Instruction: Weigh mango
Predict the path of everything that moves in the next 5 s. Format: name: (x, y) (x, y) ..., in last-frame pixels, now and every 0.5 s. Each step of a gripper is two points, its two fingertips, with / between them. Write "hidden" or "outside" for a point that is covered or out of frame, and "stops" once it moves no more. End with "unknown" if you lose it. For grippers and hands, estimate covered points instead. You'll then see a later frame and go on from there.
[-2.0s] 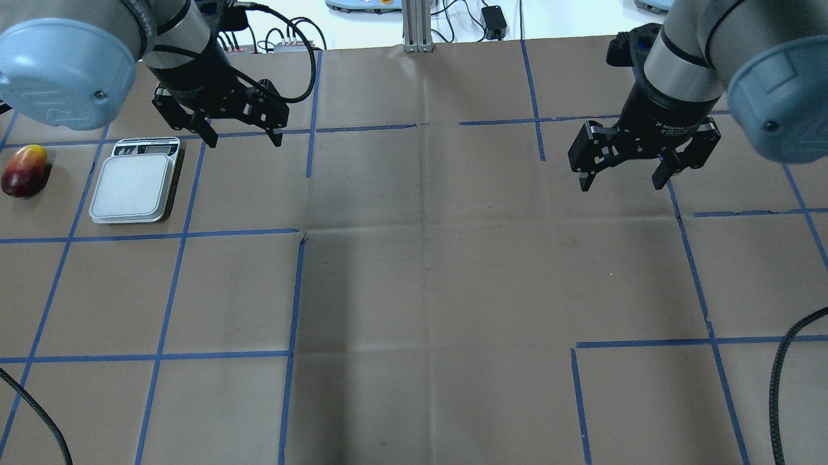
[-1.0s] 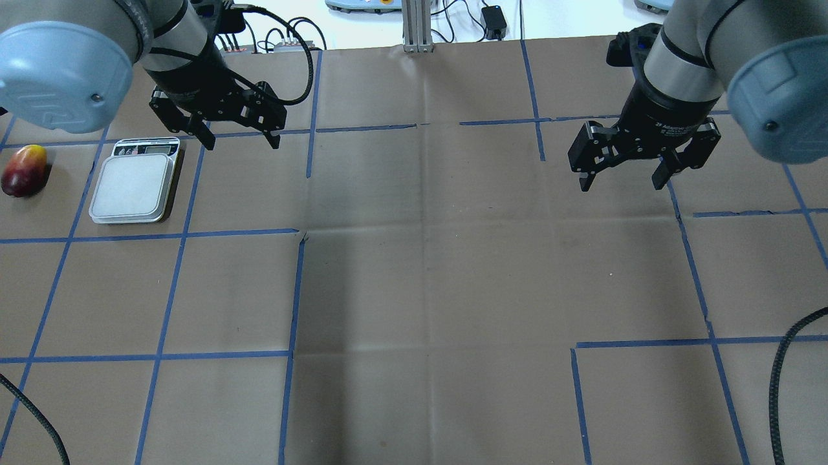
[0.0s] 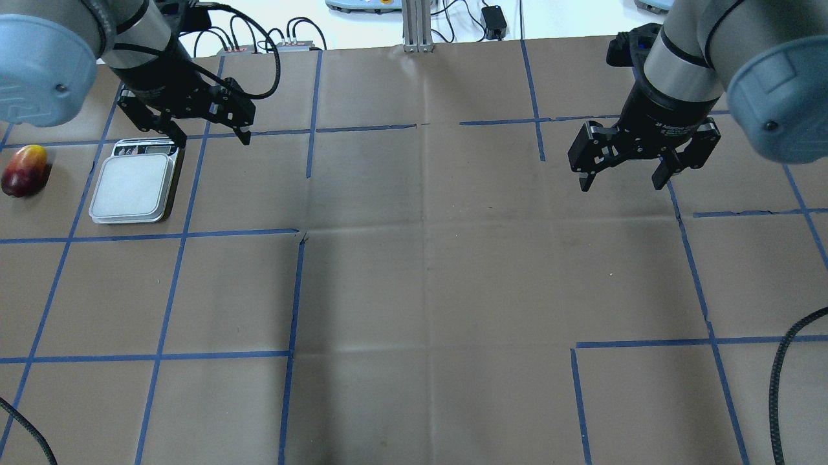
red and yellow mango: (26, 171) (26, 171) (26, 171) (26, 171) (26, 171) (26, 171) (26, 171) (26, 171) (24, 165) (47, 143) (81, 153)
robot's left gripper: (189, 144)/(247, 140) (110, 147)/(165, 143) (25, 145)/(75, 142) outside/(5, 133) outside/(18, 143) outside/(29, 157) (1, 171)/(39, 164) (10, 177)/(46, 170) (17, 174)/(42, 169) (55, 148)/(82, 148) (94, 174)/(120, 175)

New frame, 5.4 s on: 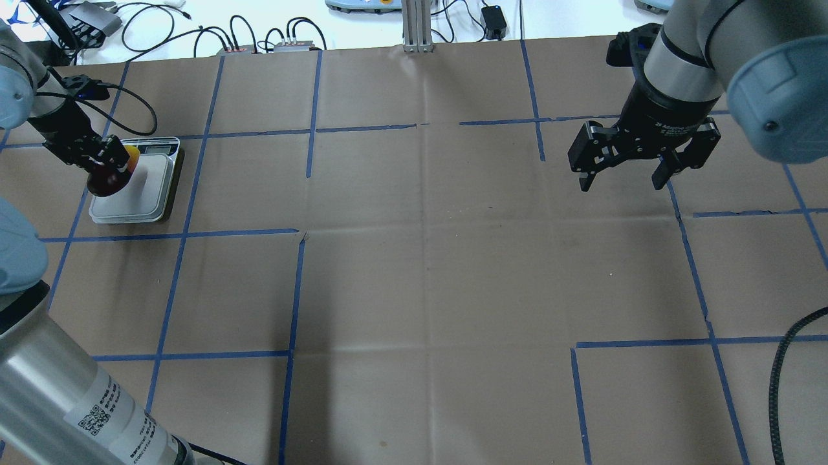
robot's left gripper: (103, 177)/(129, 179) (110, 176)/(135, 177) (110, 179)/(139, 180) (90, 165)/(129, 167) (126, 136)/(178, 133) (210, 149)/(268, 146) (218, 140)/(276, 138) (219, 160)/(277, 159) (212, 164)/(270, 162) stops

